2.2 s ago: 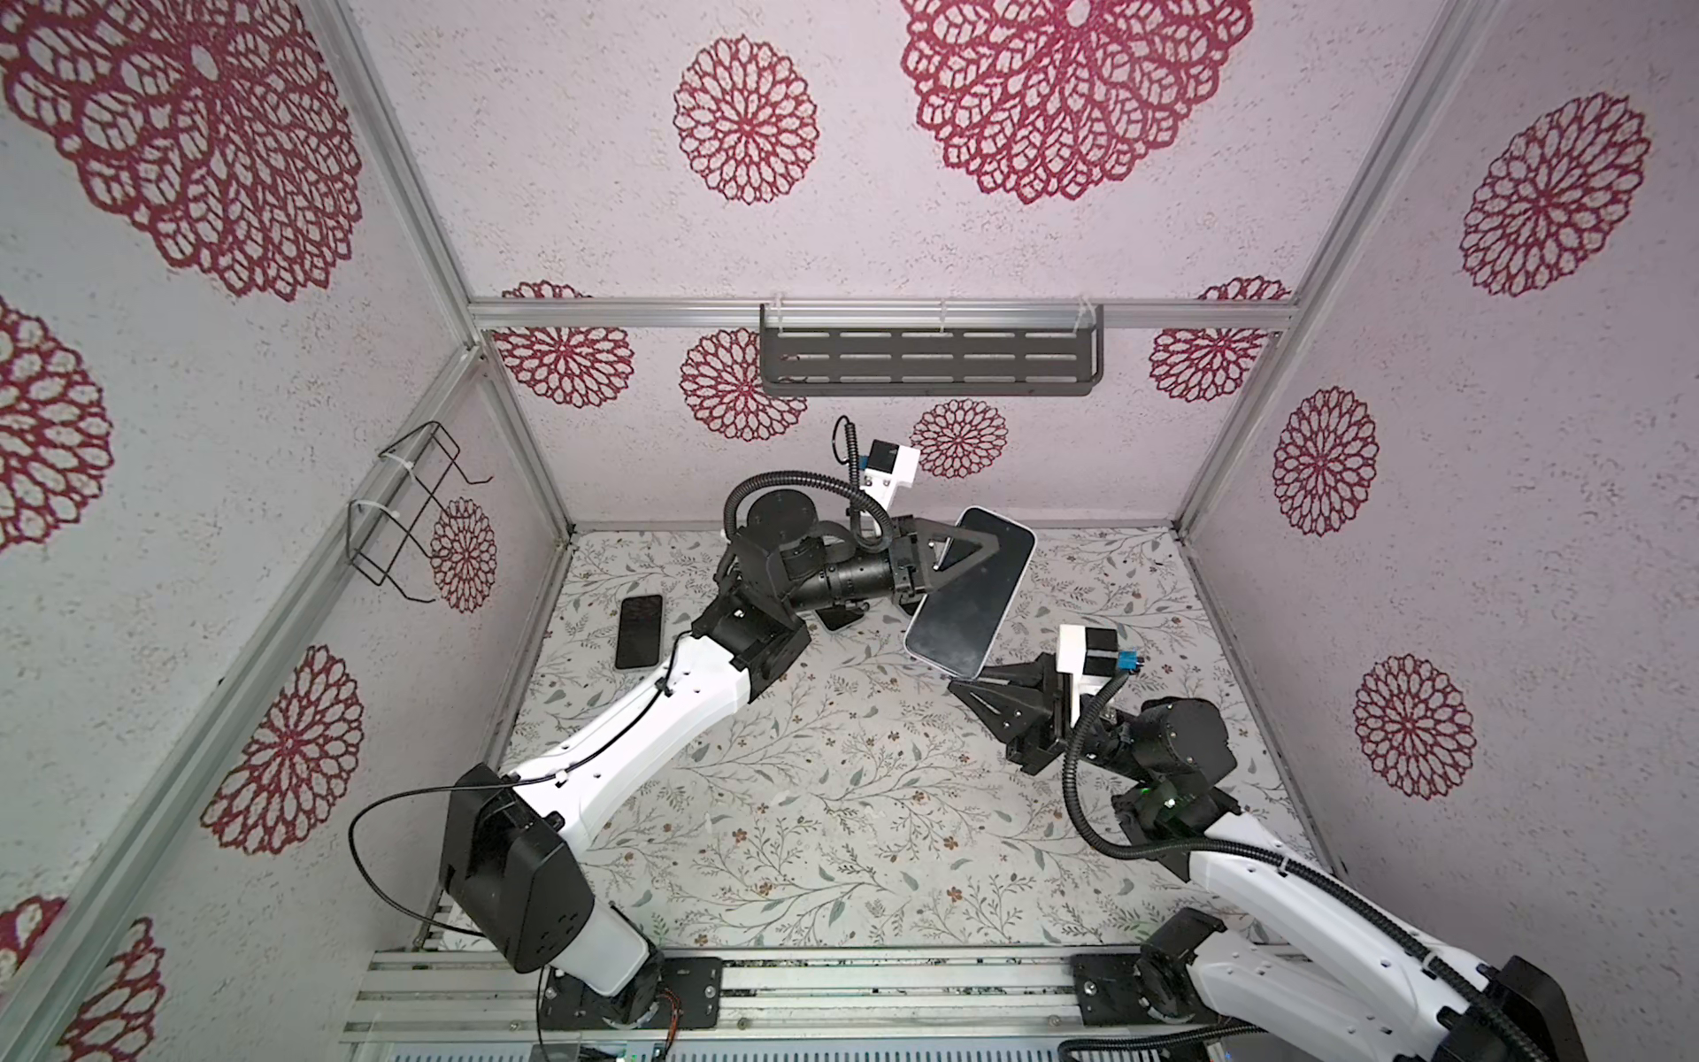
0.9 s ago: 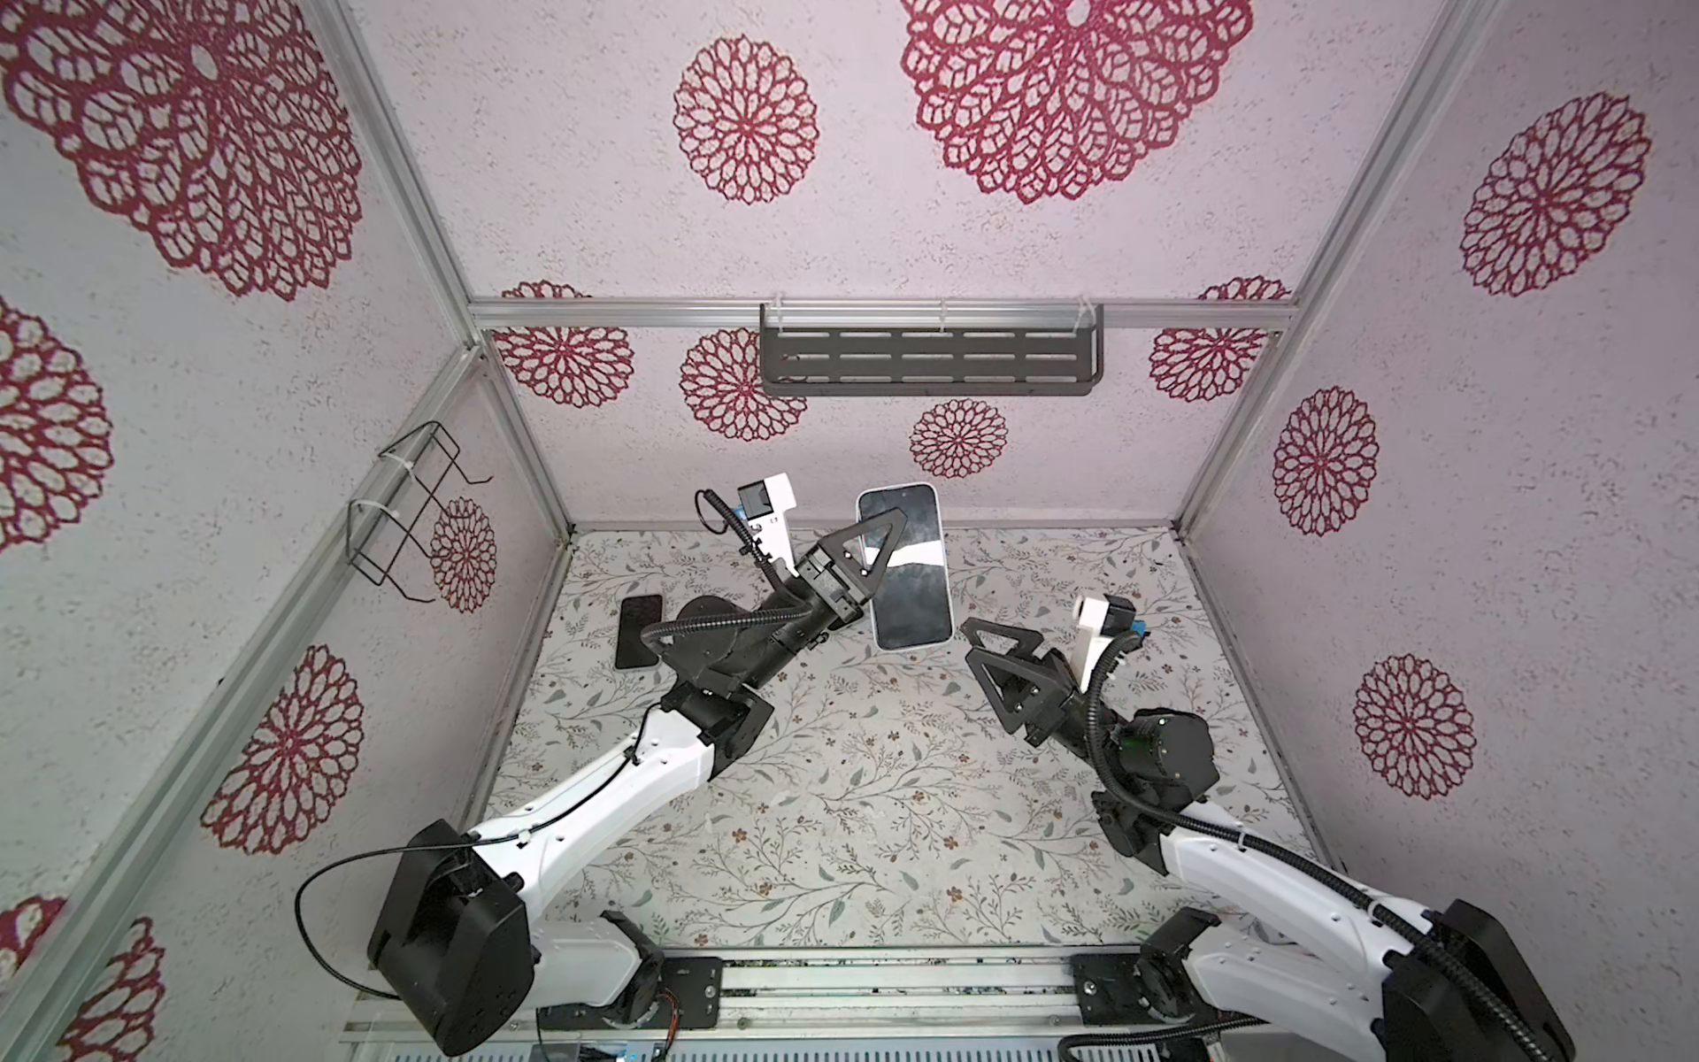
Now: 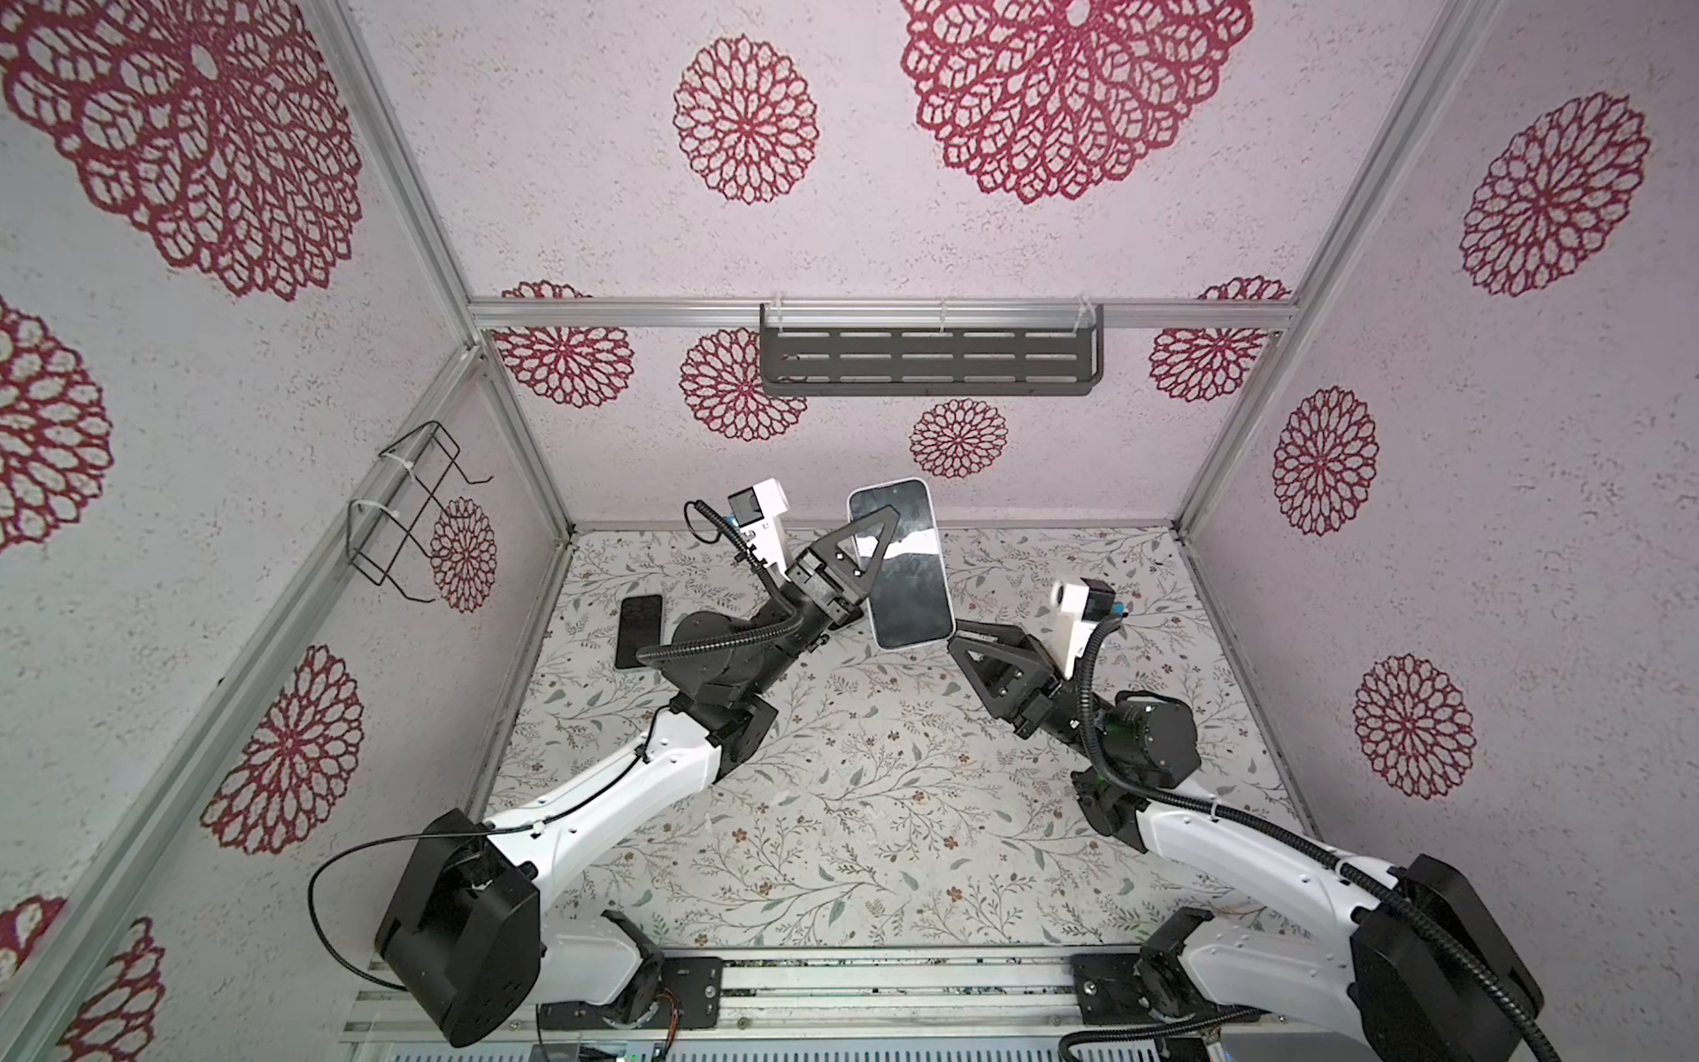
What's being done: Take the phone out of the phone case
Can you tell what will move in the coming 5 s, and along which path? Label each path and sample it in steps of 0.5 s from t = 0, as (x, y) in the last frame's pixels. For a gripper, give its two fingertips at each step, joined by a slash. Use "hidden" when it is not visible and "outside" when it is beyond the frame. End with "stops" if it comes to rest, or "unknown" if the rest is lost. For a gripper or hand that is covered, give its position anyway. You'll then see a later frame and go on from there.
black phone: (900, 563) (900, 563) (908, 536) (916, 523) (908, 530) (903, 536) (902, 537) (900, 538) (902, 533) (915, 536) (937, 561)
light blue phone case: (900, 563) (900, 563) (908, 536) (916, 523) (908, 530) (903, 536) (902, 537) (900, 538) (902, 536) (915, 538) (938, 561)
robot's left gripper: (894, 512)/(894, 512) (894, 512)/(894, 512) (902, 482)/(898, 481) (918, 470)/(913, 468) (900, 484)/(900, 482) (897, 483)/(898, 481) (897, 490)/(899, 488) (895, 487)/(897, 485) (896, 484)/(898, 483) (913, 486)/(914, 485) (940, 514)/(941, 512)
robot's right gripper: (951, 642)/(944, 625) (946, 635)/(945, 632) (954, 622)/(951, 617) (961, 612)/(958, 607) (962, 614)/(973, 595) (929, 639)/(940, 620) (929, 627)/(936, 606) (925, 624)/(932, 605) (929, 615)/(933, 598) (932, 611)/(935, 599) (943, 604)/(946, 596)

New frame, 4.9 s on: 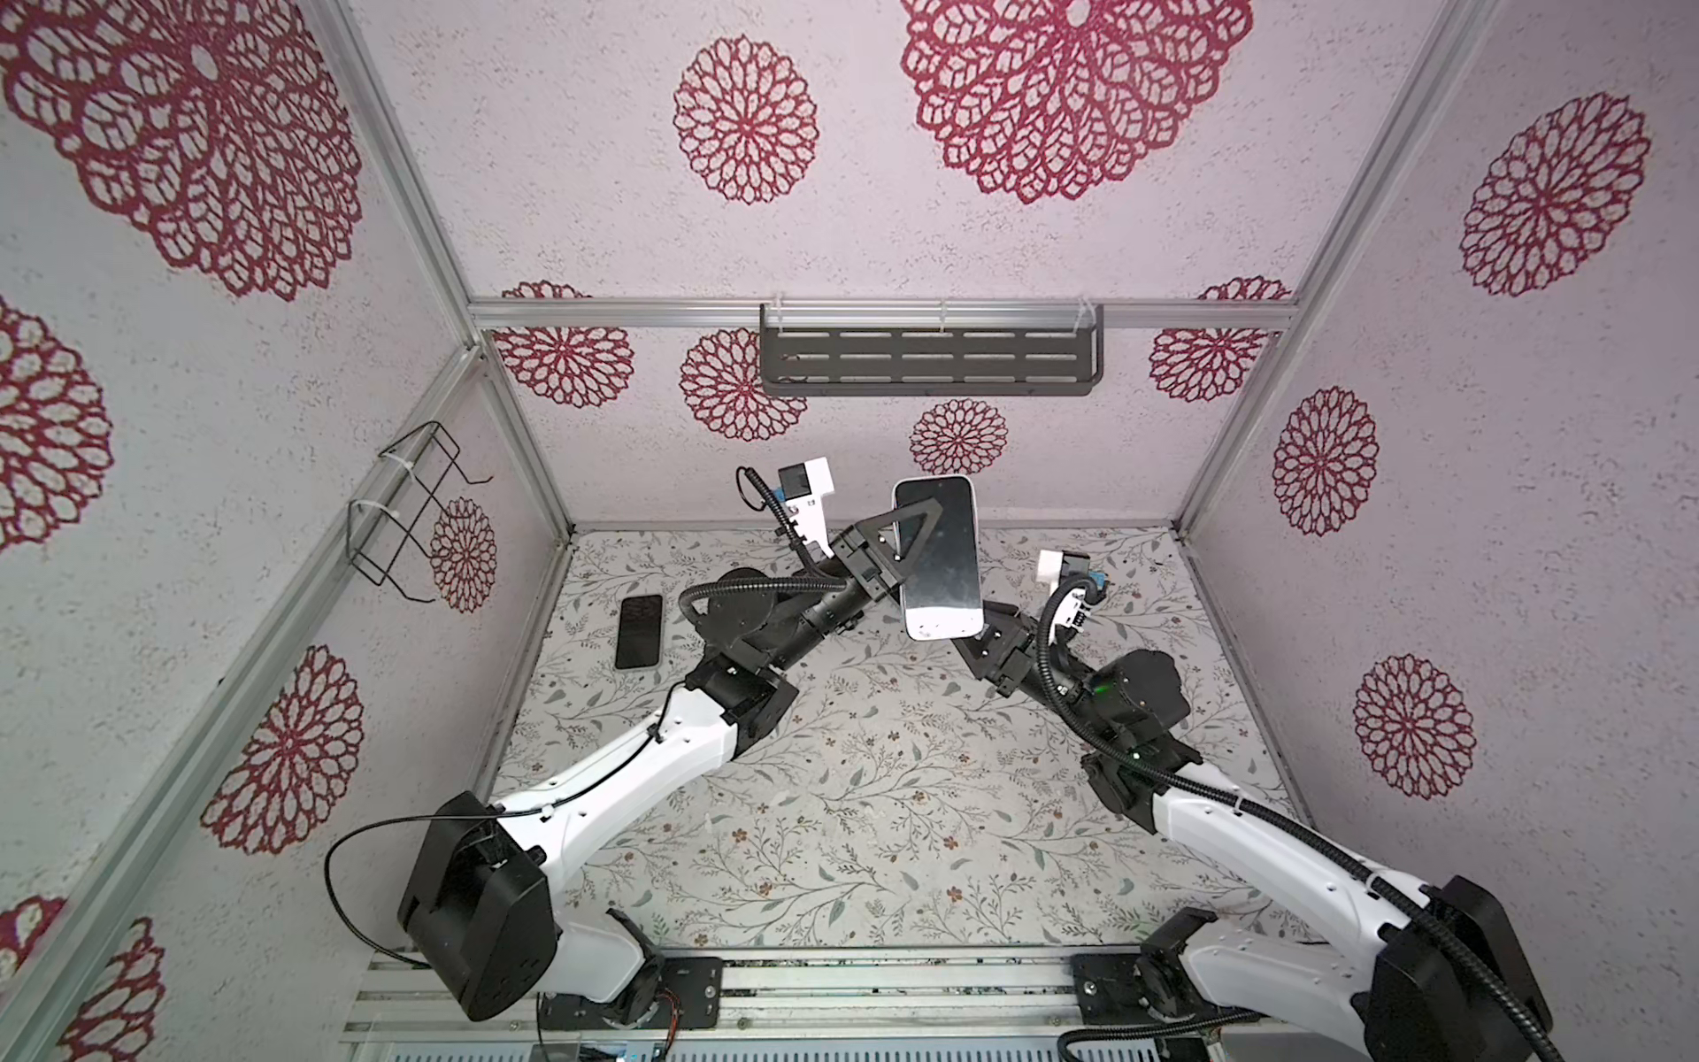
black phone: (937, 558) (937, 587) (934, 660) (937, 710) (942, 718) (940, 722) (933, 738) (879, 755) (839, 768) stops
light blue phone case: (937, 558) (940, 587) (935, 661) (941, 712) (949, 718) (953, 719) (953, 733) (939, 740) (929, 752) (922, 760) (887, 770)
robot's left gripper: (940, 510)/(941, 509) (934, 537)/(936, 534) (892, 646)/(919, 623) (888, 698)/(945, 695) (892, 739)/(953, 771) (896, 726)/(944, 759) (931, 753)/(938, 759) (877, 766)/(884, 770) (843, 784)/(848, 788) (839, 806)/(866, 835) (748, 774)/(824, 785)
robot's right gripper: (938, 605)/(941, 598) (948, 619)/(949, 618) (944, 692)/(946, 693) (949, 733)/(952, 735) (950, 735)/(953, 737) (946, 743)/(949, 745) (943, 750)/(945, 752) (952, 768)/(955, 770) (942, 781)/(945, 784) (936, 789)/(939, 791) (904, 795)/(908, 797)

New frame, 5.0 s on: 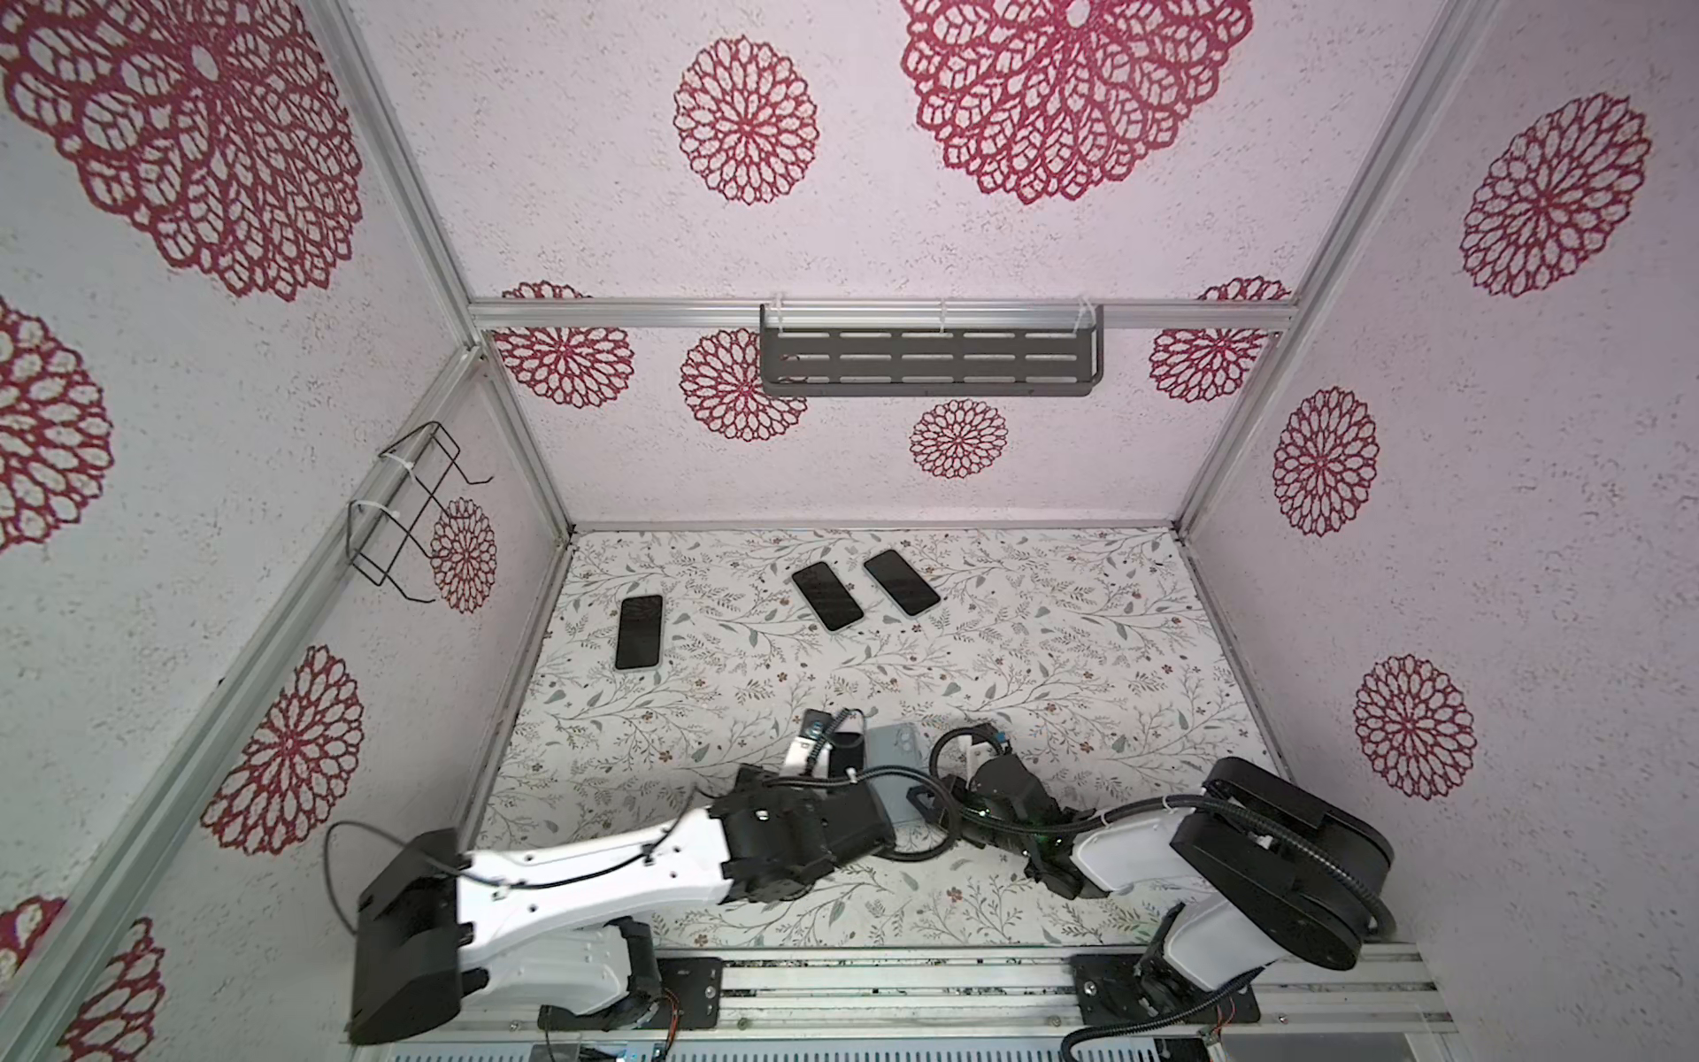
black phone: (842, 778) (733, 780) (688, 783) stops
light blue phone case: (895, 770) (786, 770) (743, 781) stops
black phone in whitish case: (637, 629) (637, 629) (637, 629) (637, 629) (637, 629) (642, 631) (654, 636) (667, 641) (743, 650) (783, 661) (802, 653)
robot's left gripper: (760, 776)/(834, 793) (611, 751)/(684, 712) (587, 719)/(653, 675) (578, 645)/(641, 619) (614, 639)/(672, 625) (605, 640)/(665, 629) (618, 639)/(663, 631) (630, 645)/(673, 631) (725, 658)/(765, 639) (770, 668)/(809, 646) (786, 655)/(823, 632)
robot's right gripper: (909, 795)/(913, 797) (797, 789)/(801, 791) (730, 792)/(762, 806) (834, 792)/(895, 790) (856, 772)/(916, 758) (842, 769)/(901, 752) (824, 751)/(882, 733) (804, 702)/(853, 694) (779, 685)/(815, 687) (797, 664)/(826, 671) (804, 668)/(823, 673)

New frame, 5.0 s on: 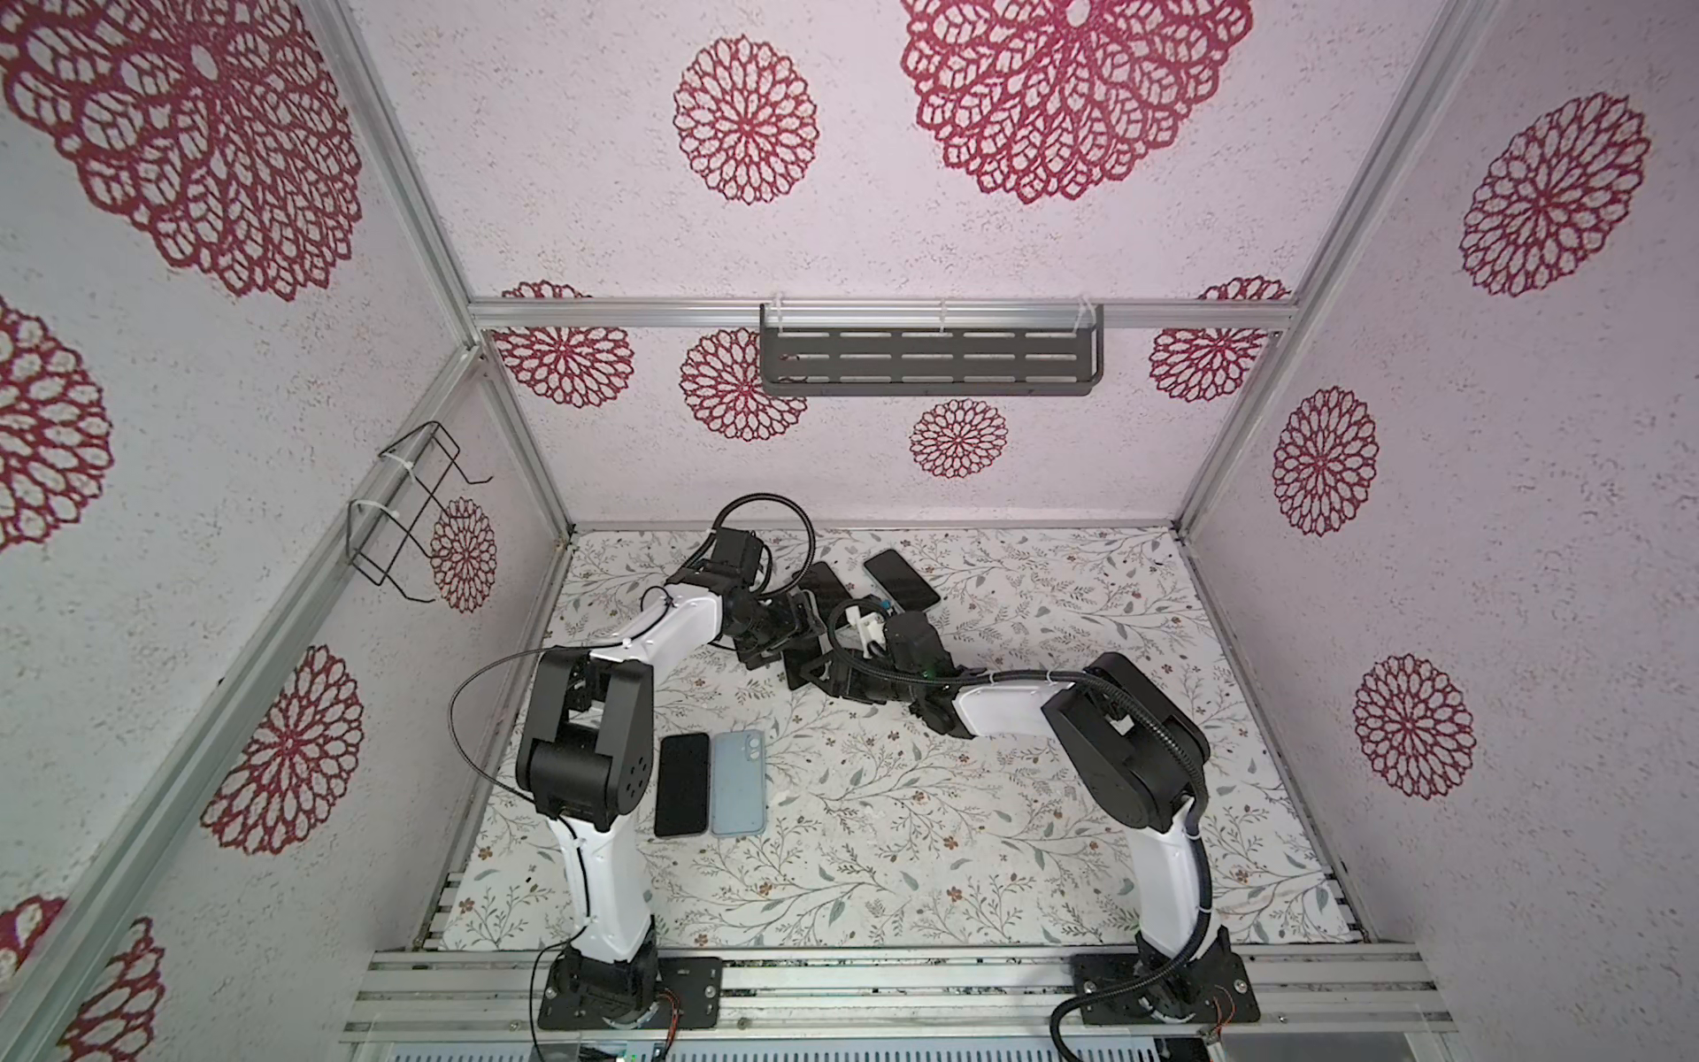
black phone in whitish case: (802, 653) (815, 666) (849, 673) (883, 652) (889, 658) (889, 660) (874, 609) (860, 545) stops
robot's left gripper: (786, 655)/(823, 632) (799, 679)/(836, 655) (793, 648)/(838, 624) (823, 636)/(853, 647) (857, 645)/(869, 655) (871, 658)/(872, 660) (823, 577)/(827, 578) (840, 546)/(844, 548) stops
robot's right gripper: (804, 668)/(823, 673) (819, 670)/(826, 672) (862, 668)/(866, 668) (905, 646)/(907, 644) (902, 670)/(905, 668) (906, 680)/(907, 677) (937, 650)/(959, 630) (934, 627)/(942, 610) (930, 587)/(932, 577) (936, 574)/(934, 563) (936, 568)/(934, 560)

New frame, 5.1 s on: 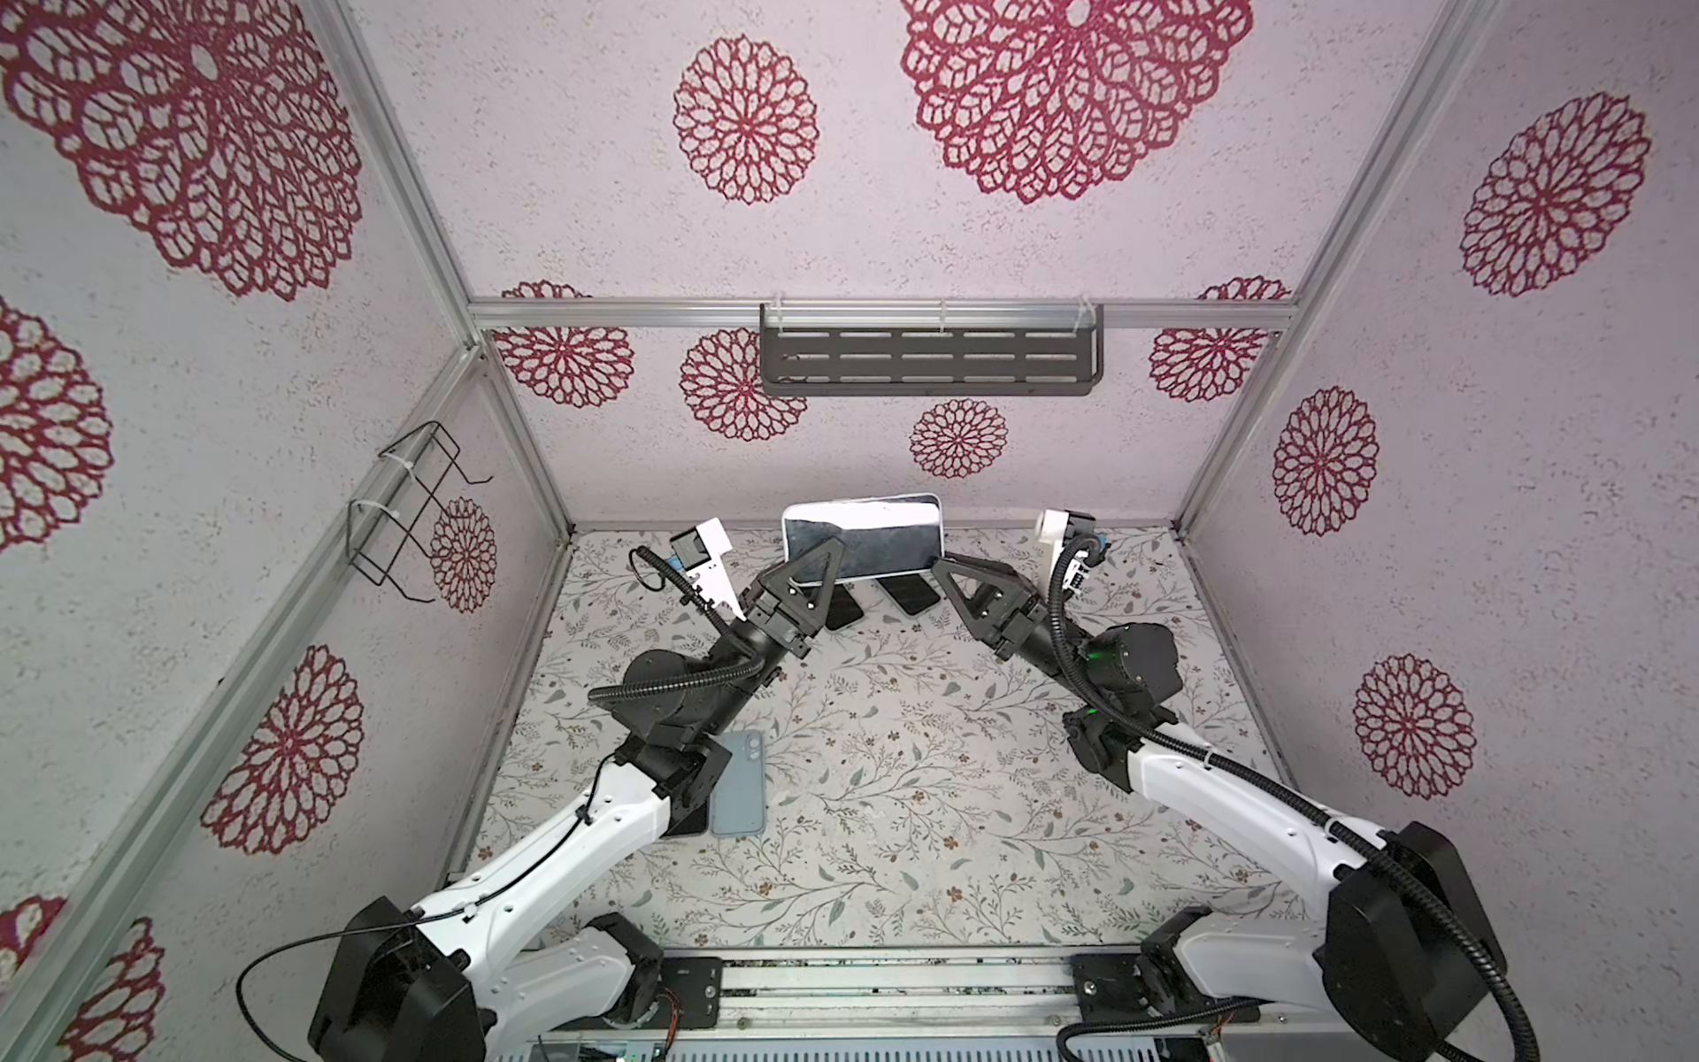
black phone in whitish case: (863, 539) (863, 536) (868, 534) (886, 523) (904, 530) (895, 539) (870, 552) (886, 563) (890, 562) (899, 560) (917, 560)
robot's left gripper: (837, 542)/(839, 543) (838, 542)/(839, 543) (842, 539)/(843, 538) (860, 516)/(858, 512) (871, 511)/(868, 506) (844, 499)/(845, 495) (863, 523)/(864, 522) (881, 531)/(882, 531) (884, 530)/(885, 531) (888, 528)/(889, 528) (904, 530)/(904, 531)
robot's right gripper: (937, 563)/(935, 555) (935, 554)/(934, 551) (940, 554)/(938, 552) (948, 567)/(945, 563) (945, 583)/(943, 579) (961, 640)/(964, 610) (957, 664)/(960, 630) (940, 642)/(937, 626) (936, 631)/(933, 618) (932, 625)/(931, 620) (938, 639)/(938, 634)

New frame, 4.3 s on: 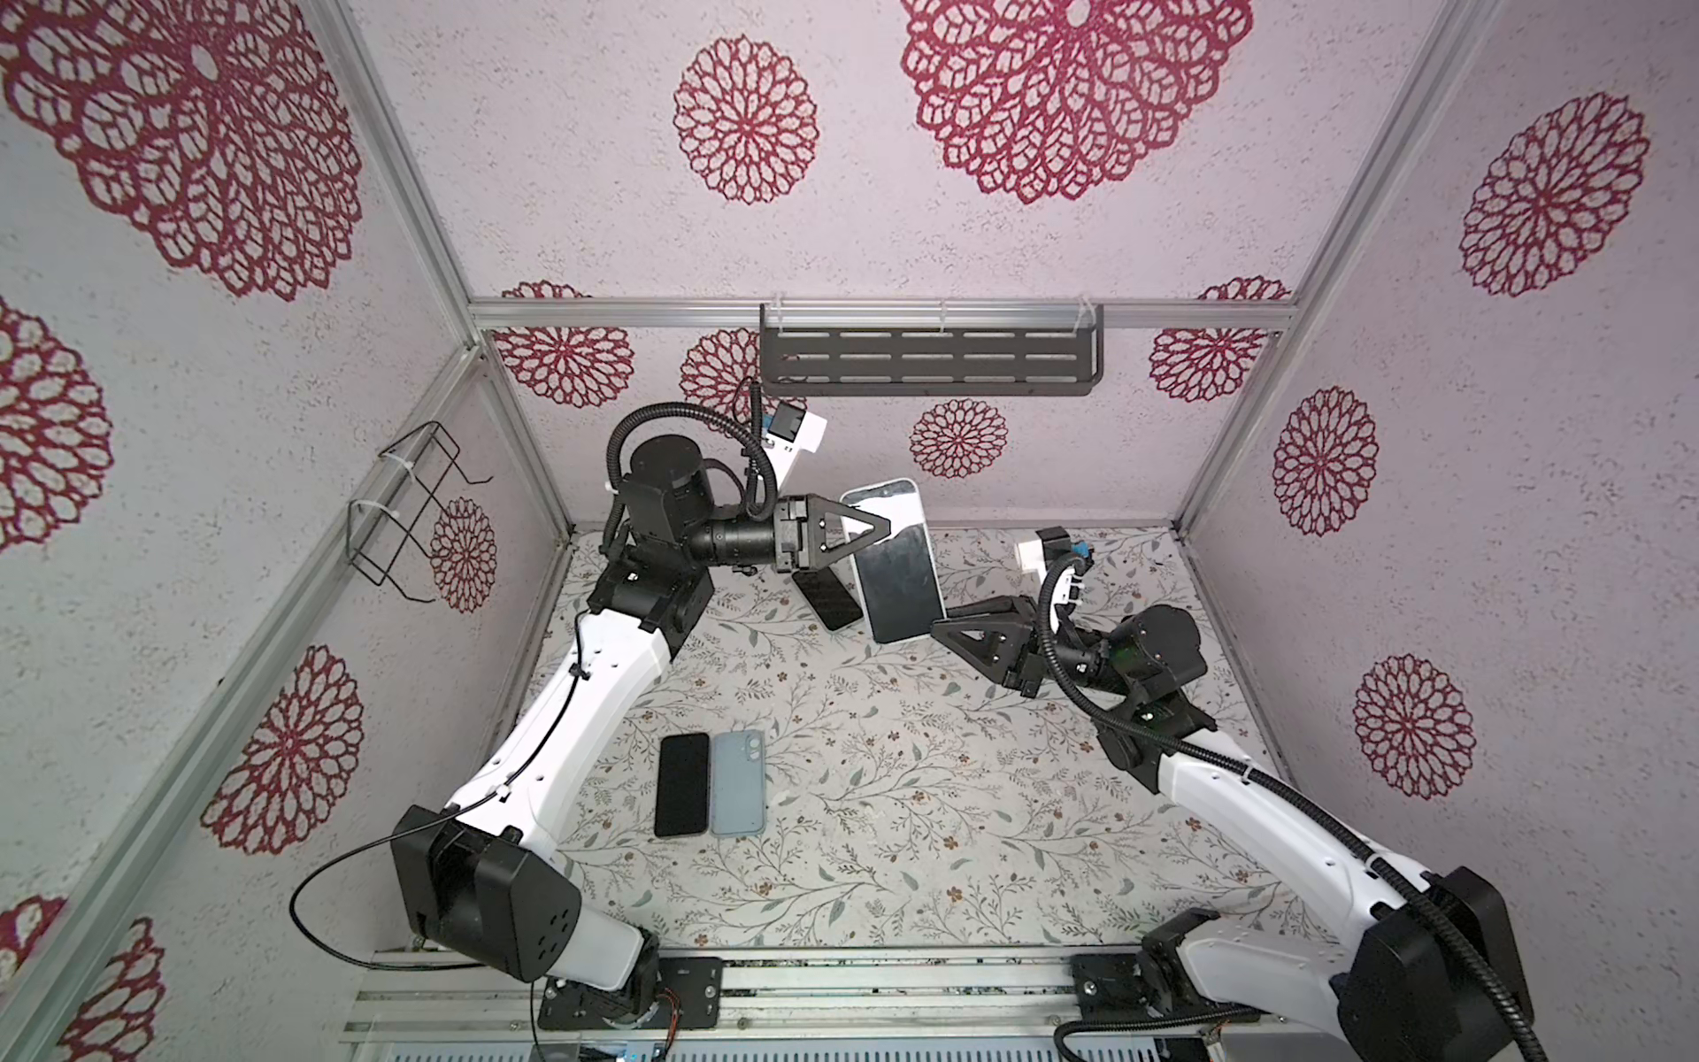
black phone in whitish case: (892, 560) (910, 560) (928, 560) (943, 559) (945, 556) (920, 537) (888, 514) stops
robot's left gripper: (887, 529)/(888, 530) (891, 529)/(891, 530) (929, 527)/(928, 527) (967, 522)/(966, 522) (973, 516)/(971, 515) (906, 473)/(905, 472) (870, 462)/(870, 458) (867, 476)/(867, 472) stops
robot's right gripper: (934, 628)/(931, 618) (933, 630)/(932, 626) (945, 643)/(945, 637) (934, 653)/(933, 644) (931, 649)/(930, 641) (954, 675)/(960, 646) (934, 643)/(950, 617) (930, 602)/(939, 589) (925, 593)/(927, 586) stops

